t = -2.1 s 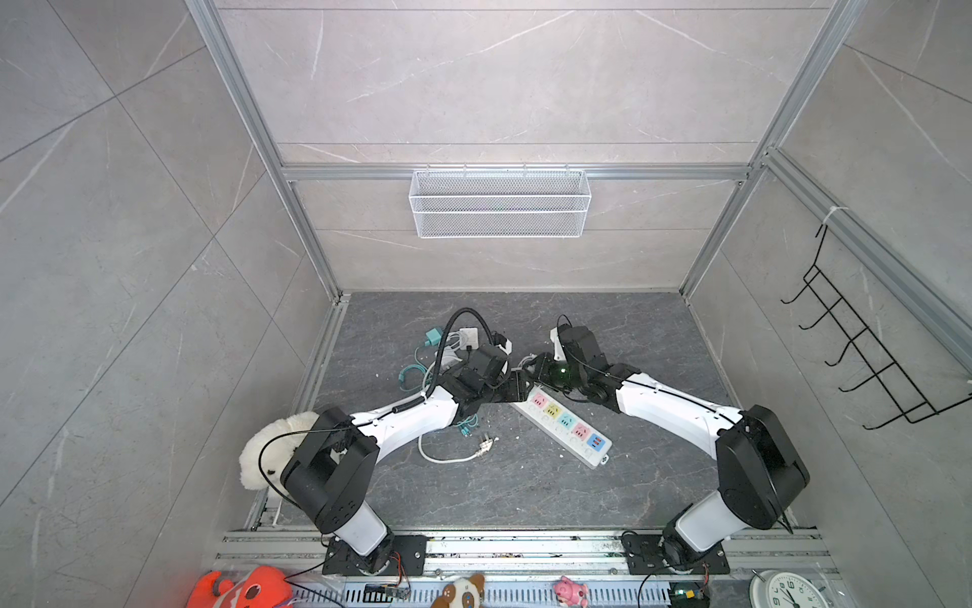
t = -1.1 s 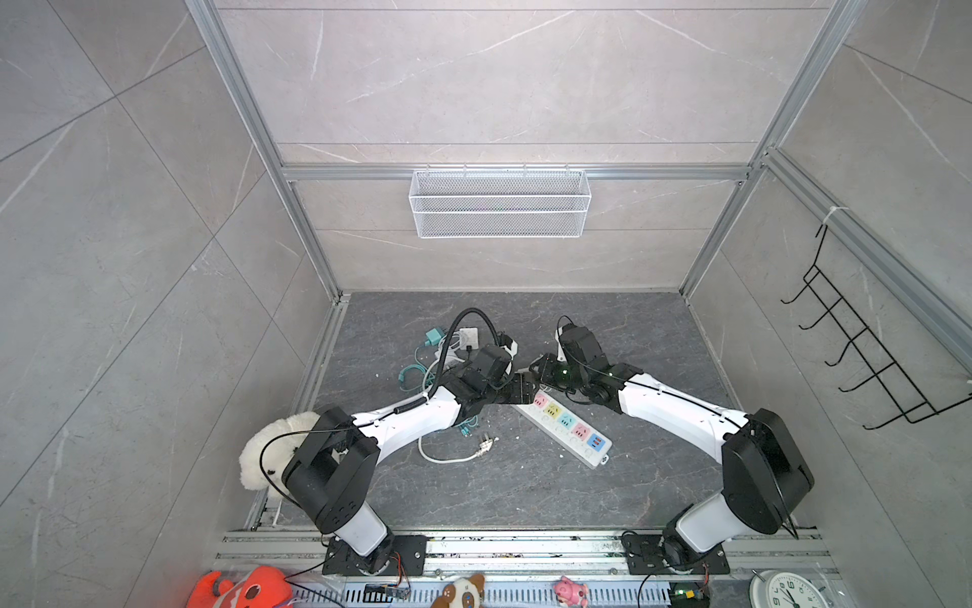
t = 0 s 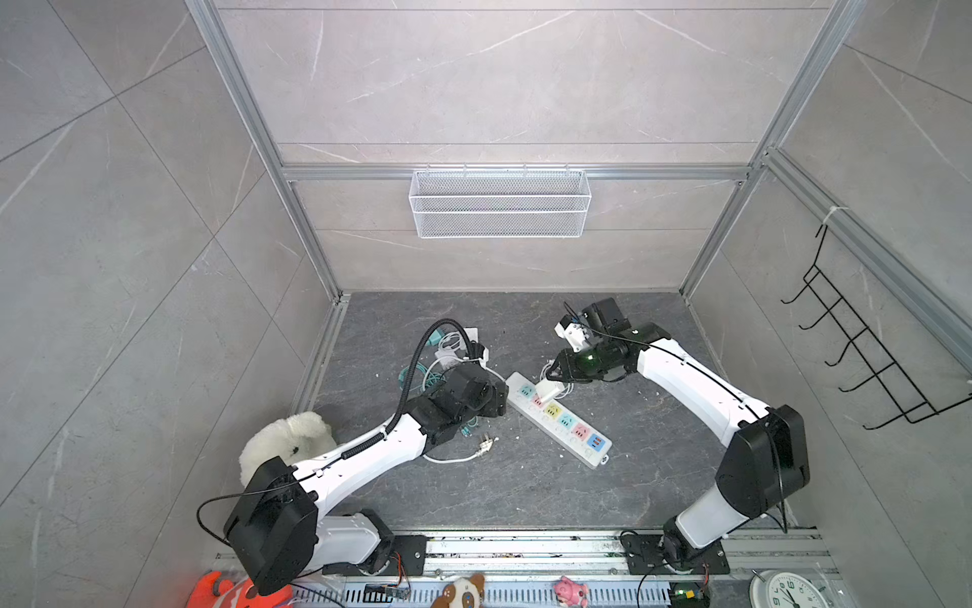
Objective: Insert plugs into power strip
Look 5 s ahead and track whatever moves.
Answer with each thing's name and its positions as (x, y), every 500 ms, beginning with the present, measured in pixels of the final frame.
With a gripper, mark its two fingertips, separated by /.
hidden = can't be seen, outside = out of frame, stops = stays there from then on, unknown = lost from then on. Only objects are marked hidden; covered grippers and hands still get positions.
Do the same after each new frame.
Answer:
white charger with white cable: (548, 391) (543, 388) (529, 385) (522, 382) (522, 380) (522, 380) (522, 382) (521, 385) hidden hidden hidden
robot's left gripper: (479, 387)/(507, 390) (475, 389)/(503, 392) (475, 391)/(503, 395) (469, 397)/(497, 400) (469, 397)/(497, 400) (469, 397)/(497, 400) (468, 397)/(496, 399) (466, 396)/(495, 399) (462, 393)/(491, 396) (437, 395)/(467, 392) (409, 405)/(441, 395)
robot's right gripper: (548, 377)/(556, 377) (551, 375)/(559, 374) (524, 375)/(531, 370) (522, 375)/(528, 370) (522, 374)/(529, 368) (522, 376)/(529, 370) (522, 379)/(529, 373) (522, 383)/(528, 377) (517, 384)/(523, 378) stops

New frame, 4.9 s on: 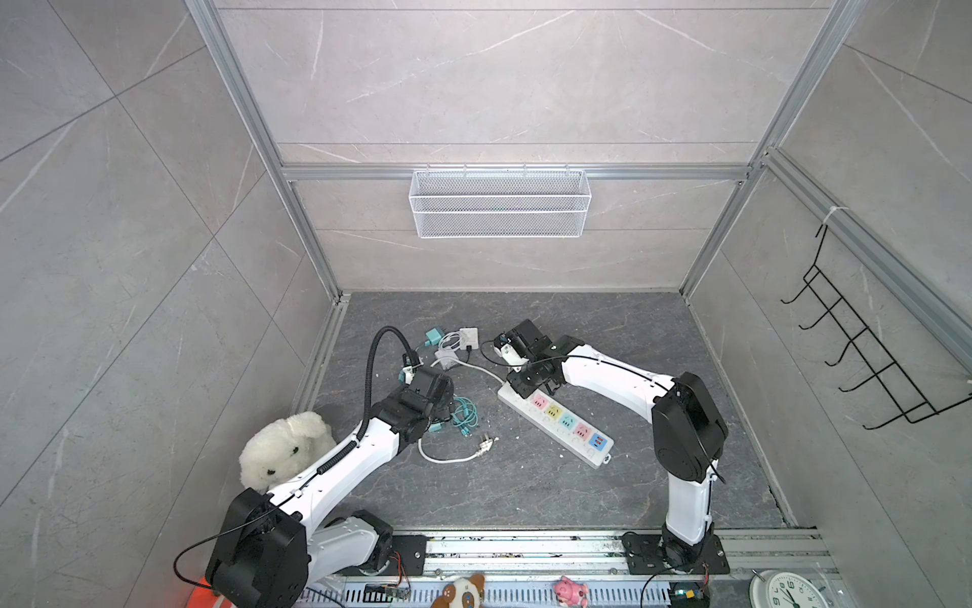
robot's left gripper: (411, 402)/(444, 393) (405, 409)/(437, 399) (432, 373)/(457, 368) (480, 344)/(498, 344) (463, 347)/(483, 347) (454, 345)/(478, 344) (458, 335)/(482, 334) (459, 340)/(483, 338) (457, 340)/(481, 338) (453, 334)/(477, 330) (457, 333)/(473, 330)
robot's right gripper: (514, 386)/(523, 377) (514, 393)/(528, 381) (528, 390)/(545, 378) (555, 393)/(574, 385) stops

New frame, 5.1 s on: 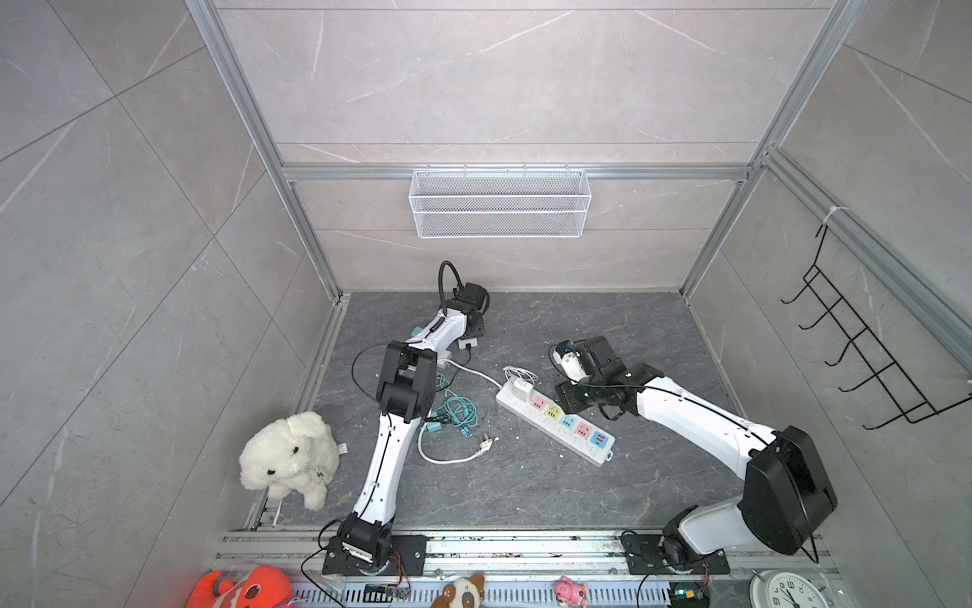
white charger with black cable: (468, 339) (469, 335) (473, 310) (480, 282) (476, 265) (472, 299) (471, 348) (471, 346) (473, 343) (474, 341) (481, 335)
robot's left gripper: (457, 333)/(473, 330) (459, 342)/(475, 335) (464, 306)/(479, 295) (472, 274)/(486, 262) (464, 233)/(482, 224) (464, 308)/(480, 298) (456, 347)/(468, 332) (459, 342)/(468, 326) (462, 343)/(470, 326) (464, 342)/(470, 325) (458, 341)/(470, 318)
robot's right gripper: (553, 399)/(571, 391) (554, 383)/(573, 378) (516, 376)/(533, 372) (498, 357)/(516, 352) (504, 355)/(521, 349) (507, 360)/(525, 354) (489, 371)/(506, 363) (469, 367)/(487, 359) (464, 360)/(482, 353) (463, 351)/(474, 347) (470, 352)/(480, 347)

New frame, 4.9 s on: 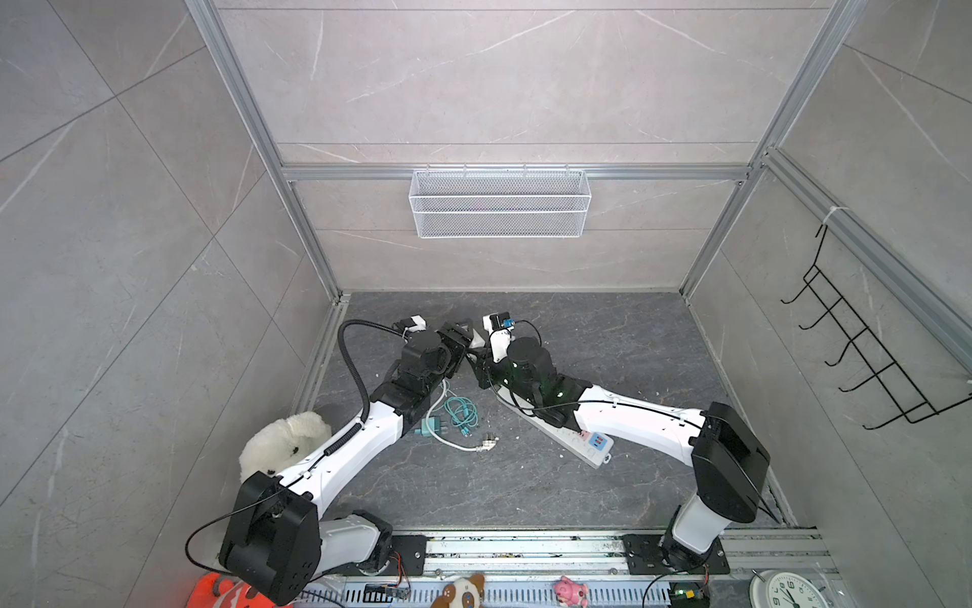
white power strip: (554, 421) (554, 421) (554, 421) (554, 421) (554, 421) (554, 421) (556, 421) (557, 421) (577, 433) (589, 439) (595, 441)
white charger with white cable: hidden (519, 389) (519, 389) (519, 389) (519, 389) (519, 389) (521, 388) (524, 388) (539, 398) (550, 406) (556, 412)
white charger with black cable: (474, 339) (510, 318) (519, 277) (577, 310) (635, 343) (581, 386) (567, 400) (564, 401) (572, 408) (583, 418) (580, 420)
robot's left gripper: (462, 341)/(470, 321) (440, 314)/(463, 294) (438, 335)/(468, 322) (428, 351)/(458, 339) (447, 365)/(474, 356) (464, 372)/(487, 367) (483, 385)/(502, 383) (499, 385)/(516, 385) (516, 409)/(533, 409) (523, 413)/(539, 414) (528, 423)/(544, 425)
robot's right gripper: (465, 350)/(476, 346) (506, 327)/(516, 324) (519, 286)/(528, 281) (550, 310)/(562, 308) (631, 351)/(647, 350) (575, 390)/(588, 389) (559, 402)/(571, 403) (556, 402)/(568, 403) (570, 411)/(583, 413) (576, 417)/(589, 421) (574, 418)/(587, 423)

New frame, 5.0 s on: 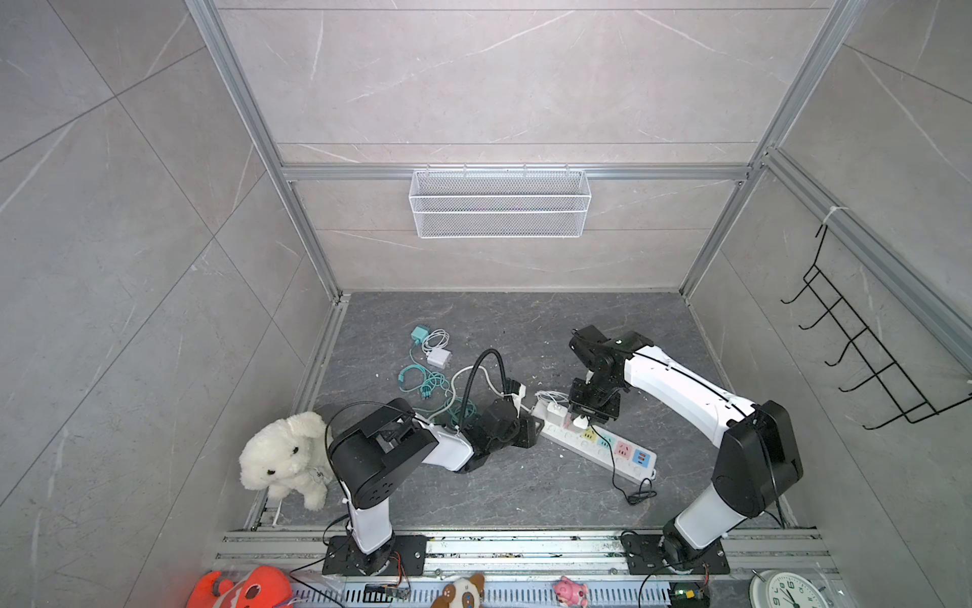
robot's left gripper: (528, 423)/(544, 425) (524, 432)/(541, 436) (512, 430)/(531, 436) (508, 420)/(527, 426) (503, 417)/(524, 423) (496, 405)/(517, 412) (489, 402)/(512, 409) (483, 405)/(507, 411) (473, 405)/(500, 410) (472, 403)/(500, 408) (448, 395)/(476, 395)

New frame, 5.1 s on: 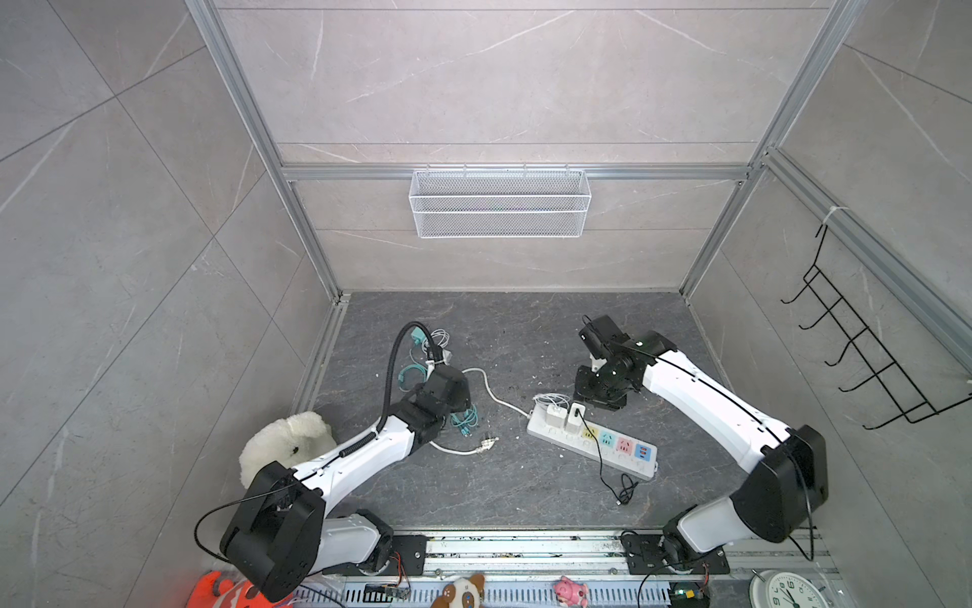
white charger with coiled cable: (437, 357) hidden hidden hidden hidden hidden hidden (483, 337) (519, 323) (549, 342) (560, 340)
robot's left gripper: (434, 388)/(462, 385) (426, 358)/(449, 350) (429, 358)/(451, 349) (430, 359)/(451, 349) (428, 359)/(448, 349) (428, 365)/(448, 355) (435, 364)/(450, 356) (467, 349)/(484, 347) (509, 329)/(524, 335) (541, 341)/(553, 354) (549, 340)/(560, 355)
robot's right gripper: (574, 399)/(594, 404) (588, 398)/(608, 401) (584, 397)/(604, 396) (578, 401)/(597, 399) (576, 401)/(594, 399) (575, 402)/(593, 401) (575, 402)/(593, 401) (577, 383)/(595, 383) (576, 352)/(592, 355) (563, 338)/(578, 342) (572, 333)/(590, 336)

